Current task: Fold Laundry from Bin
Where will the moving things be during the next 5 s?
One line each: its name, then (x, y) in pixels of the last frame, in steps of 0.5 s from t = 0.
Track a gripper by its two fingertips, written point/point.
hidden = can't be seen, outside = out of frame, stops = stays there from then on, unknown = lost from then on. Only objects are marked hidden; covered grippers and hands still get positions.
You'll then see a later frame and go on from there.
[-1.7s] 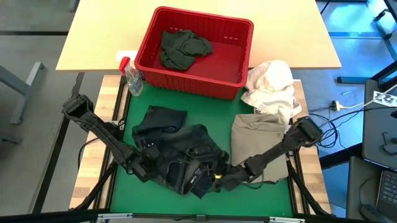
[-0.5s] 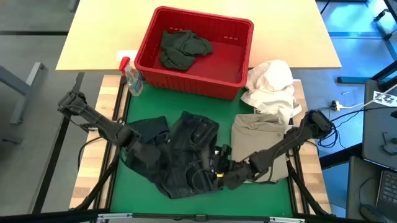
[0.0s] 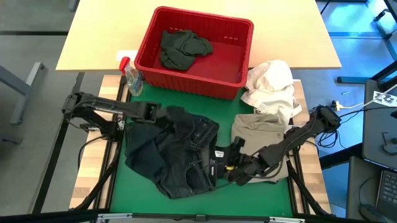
dark blue jeans: (174, 155) (174, 155) (174, 155) (174, 154) (174, 152) (173, 134) (171, 124) (169, 133) (168, 132) stops
left gripper: (182, 135)/(191, 125) (187, 133)/(196, 126) (192, 131)/(200, 128) (195, 128)/(201, 127) (193, 124)/(196, 123) (176, 107)/(178, 105) (162, 97)/(162, 94) (155, 102)/(155, 100) stops
right gripper: (212, 162)/(215, 153) (213, 162)/(216, 153) (215, 162)/(217, 153) (216, 161)/(219, 152) (216, 160)/(219, 150) (219, 165)/(223, 153) (223, 164)/(228, 151) (227, 152)/(231, 139) (221, 148)/(224, 136) (215, 144)/(218, 134) (209, 141)/(211, 131)

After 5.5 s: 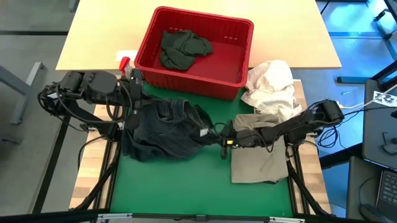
dark blue jeans: (167, 128) (193, 111) (206, 87) (193, 95) (183, 123) (181, 135) (181, 138) (182, 138) stops
left gripper: (155, 102)/(155, 100) (160, 84)/(159, 81) (131, 36)/(129, 33) (140, 37)/(138, 35) (164, 86)/(163, 83) (169, 107)/(168, 103) (175, 113)/(173, 110) (183, 117)/(181, 114) (194, 123)/(192, 121) (199, 121)/(196, 119) (204, 123)/(195, 115)
right gripper: (205, 138)/(206, 134) (248, 90)/(250, 87) (297, 44)/(299, 41) (273, 52)/(275, 49) (227, 94)/(227, 91) (212, 108)/(212, 105) (210, 110)/(210, 107) (210, 110)/(210, 106) (208, 112)/(209, 109) (205, 115)/(206, 111) (204, 114)/(205, 111)

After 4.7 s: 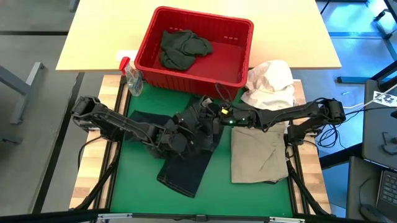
dark blue jeans: (183, 141) (183, 141) (189, 132) (195, 123) (197, 129) (194, 136) (194, 134) (194, 134) (193, 121) (189, 105) (189, 98)
left gripper: (199, 121)/(196, 118) (206, 125)/(194, 113) (189, 116)/(181, 104) (172, 107)/(168, 96) (174, 97)/(168, 82) (176, 120)/(177, 100) (175, 116)/(176, 99) (177, 111)/(178, 106) (167, 83)/(167, 79) (163, 55)/(161, 52) (163, 38)/(161, 36)
right gripper: (204, 115)/(205, 111) (204, 113)/(205, 110) (218, 101)/(218, 98) (232, 88)/(232, 85) (238, 100)/(237, 97) (231, 107)/(230, 103) (229, 107)/(228, 103) (226, 107)/(225, 103) (232, 75)/(232, 72) (239, 52)/(240, 49) (247, 41)/(248, 38)

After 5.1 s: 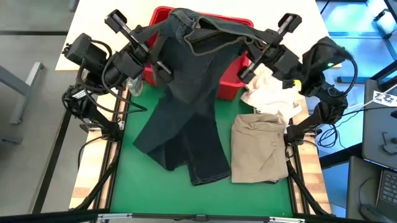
dark blue jeans: (189, 97) (208, 101) (212, 97) (217, 92) (216, 98) stops
left gripper: (163, 35)/(161, 33) (181, 51)/(176, 39) (178, 85)/(172, 71) (175, 120)/(167, 103) (165, 141)/(159, 129) (159, 149)/(154, 140) (159, 147)/(154, 139) (158, 144)/(155, 139) (157, 143)/(155, 139) (157, 141)/(156, 139) (157, 136)/(156, 133)
right gripper: (248, 39)/(250, 36) (258, 45)/(259, 42) (265, 39)/(266, 36) (271, 33)/(273, 30) (262, 39)/(264, 36) (259, 41)/(261, 37) stops

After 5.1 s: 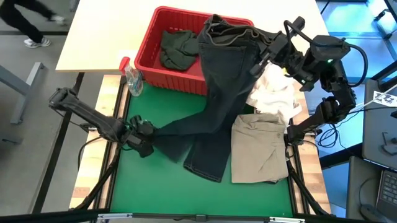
dark blue jeans: (216, 98) (216, 93) (229, 86) (236, 86) (237, 87) (237, 88) (237, 89) (237, 89) (238, 86) (230, 89) (224, 86)
left gripper: (157, 134)/(156, 131) (149, 118)/(147, 115) (171, 139)/(170, 136) (194, 160)/(193, 157) (198, 163)/(197, 157) (193, 169)/(192, 159) (189, 173)/(188, 161) (185, 166)/(184, 163) (185, 165)/(184, 162) (174, 136)/(172, 133) (162, 109)/(160, 106)
right gripper: (256, 40)/(258, 37) (264, 22)/(266, 19) (270, 11)/(272, 8) (273, 10)/(275, 7) (273, 13)/(274, 10) (273, 15)/(275, 12) (273, 16)/(275, 13) (273, 16)/(275, 13) (274, 14)/(275, 11) (273, 12)/(275, 9) (272, 9)/(274, 6)

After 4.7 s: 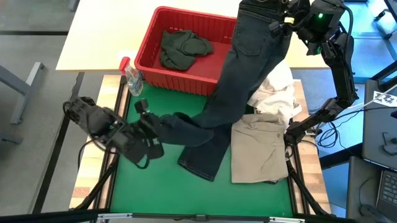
dark blue jeans: (227, 90) (223, 84) (234, 85) (233, 88) (234, 85) (233, 89) (232, 90) (233, 90) (233, 91) (227, 96) (215, 107)
left gripper: (169, 125)/(167, 121) (158, 98)/(156, 95) (188, 145)/(187, 142) (190, 167)/(188, 164) (193, 158)/(191, 155) (200, 168)/(199, 159) (201, 162)/(201, 152) (197, 147)/(198, 137) (196, 144)/(197, 137) (187, 147)/(187, 144) (169, 157)/(170, 154)
right gripper: (273, 12)/(275, 9) (272, 7)/(274, 4) (271, 4)/(273, 1) (271, 3)/(273, 1) (269, 4)/(271, 1) (269, 4)/(271, 1) (269, 5)/(271, 2) (269, 6)/(271, 3) (269, 7)/(271, 4) (269, 9)/(271, 6) (266, 18)/(268, 15)

